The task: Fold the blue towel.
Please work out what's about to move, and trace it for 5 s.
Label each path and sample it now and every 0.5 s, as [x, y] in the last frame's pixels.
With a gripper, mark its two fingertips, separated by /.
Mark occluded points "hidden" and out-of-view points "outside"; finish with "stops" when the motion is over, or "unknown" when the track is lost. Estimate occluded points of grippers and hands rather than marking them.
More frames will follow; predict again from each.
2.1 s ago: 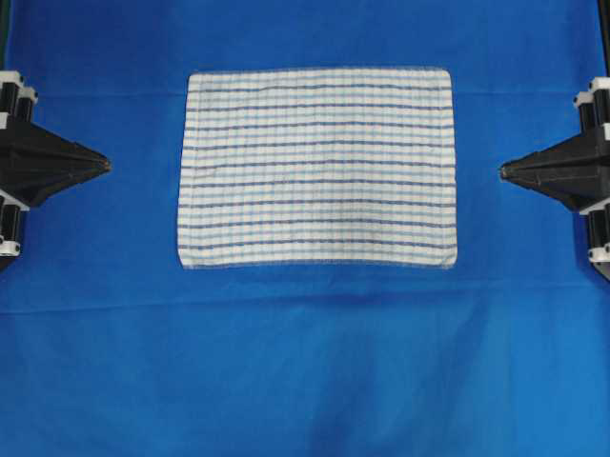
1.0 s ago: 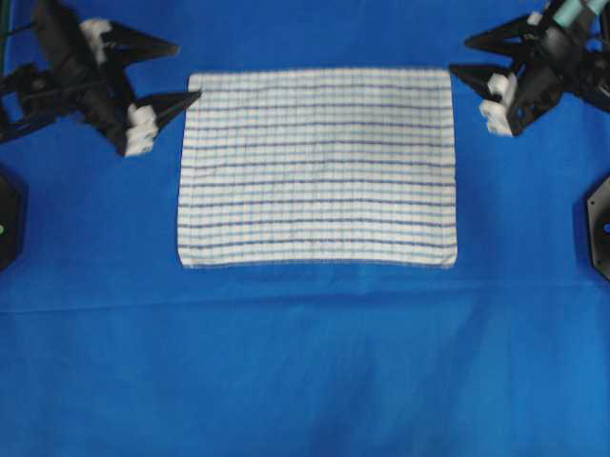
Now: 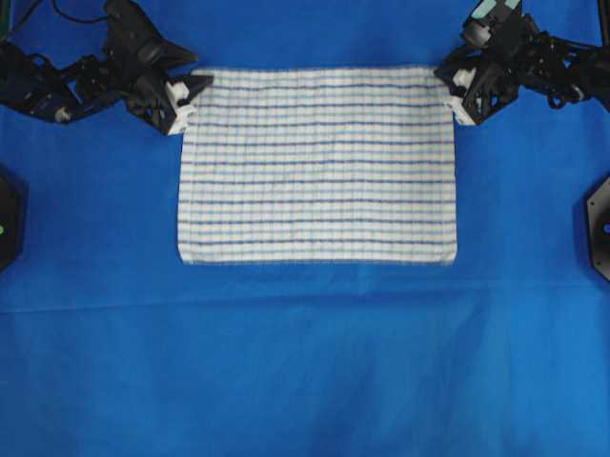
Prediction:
blue-striped white towel: [317, 166] [318, 163] [318, 161] [318, 169] [318, 193] [318, 207] stops
robot's left gripper: [196, 60]/[212, 82] [202, 72]/[205, 77] [199, 67]/[202, 71] [208, 114]/[210, 119] [204, 188]/[205, 193] [197, 217]/[198, 223] [197, 215]/[199, 228] [196, 193]/[200, 236] [195, 153]/[203, 197] [196, 146]/[208, 189] [196, 158]/[202, 181]
robot's right gripper: [434, 81]/[457, 50] [440, 71]/[450, 57] [445, 52]/[456, 37] [445, 98]/[455, 83] [457, 191]/[462, 173] [461, 229]/[464, 210] [450, 237]/[453, 218] [441, 234]/[453, 185] [441, 182]/[461, 135] [433, 177]/[453, 133] [435, 172]/[447, 144]

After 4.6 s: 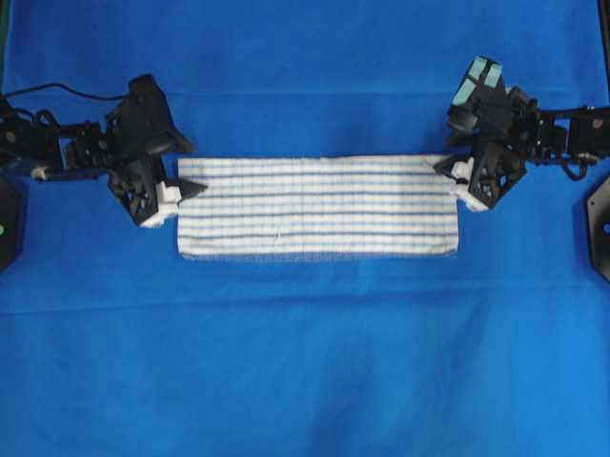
blue-striped white towel: [317, 208] [318, 207] [320, 199] [332, 166] [354, 161] [373, 157] [406, 164] [433, 169] [397, 177] [373, 177] [355, 178]
robot's left gripper: [195, 149]/[206, 191] [199, 167]/[201, 176] [199, 167]/[200, 172] [198, 153]/[199, 158] [239, 195]/[239, 201] [345, 270]/[344, 276] [420, 287]/[419, 293] [465, 298]/[465, 303] [382, 294]/[382, 299] [351, 296]/[351, 305] [305, 272]/[304, 321]
robot's right gripper: [433, 179]/[452, 136] [437, 167]/[444, 151] [439, 158]/[446, 142] [461, 132]/[469, 114] [452, 108]/[461, 90] [417, 40]/[429, 24] [397, 11]/outside [423, 22]/[435, 6] [357, 39]/[367, 23] [339, 43]/[349, 26] [336, 52]/[361, 6]

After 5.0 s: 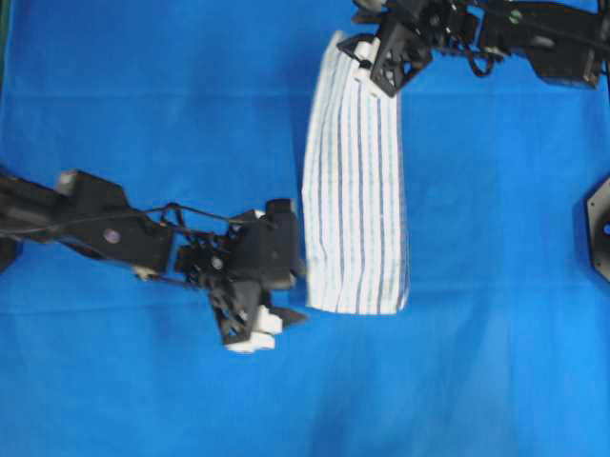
blue-striped white towel: [355, 178] [353, 180] [353, 181] [353, 181] [353, 181] [353, 181] [353, 180] [353, 169] [352, 167] [352, 192] [352, 219]
robot's left gripper: [307, 272]/[306, 321] [269, 200]/[270, 251] [272, 119]/[279, 170] [292, 84]/[304, 132] [294, 36]/[315, 77] [303, 31]/[325, 68] [318, 52]/[321, 57] [320, 49]/[322, 53] [318, 27]/[320, 32] [327, 117]/[329, 122] [324, 249]/[325, 255]
robot's right gripper: [336, 53]/[361, 7] [397, 91]/[419, 43] [429, 174]/[440, 120] [418, 108]/[438, 60] [388, 65]/[414, 24] [385, 70]/[411, 32] [392, 59]/[402, 45] [395, 52]/[404, 38] [402, 41]/[412, 26] [408, 126]/[415, 109] [413, 232]/[416, 212]

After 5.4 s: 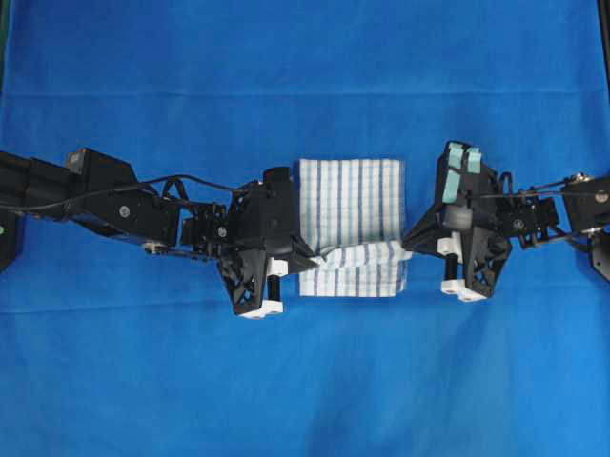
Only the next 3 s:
robot's left gripper: [314, 262]/[314, 267] [314, 266]/[314, 274] [312, 238]/[310, 281] [308, 170]/[310, 211] [303, 171]/[305, 212] [246, 168]/[246, 214] [151, 153]/[149, 203]
robot's right gripper: [408, 255]/[410, 235] [403, 260]/[405, 240] [400, 271]/[406, 218] [405, 193]/[420, 141] [407, 192]/[421, 140] [465, 176]/[481, 118] [525, 176]/[541, 118]

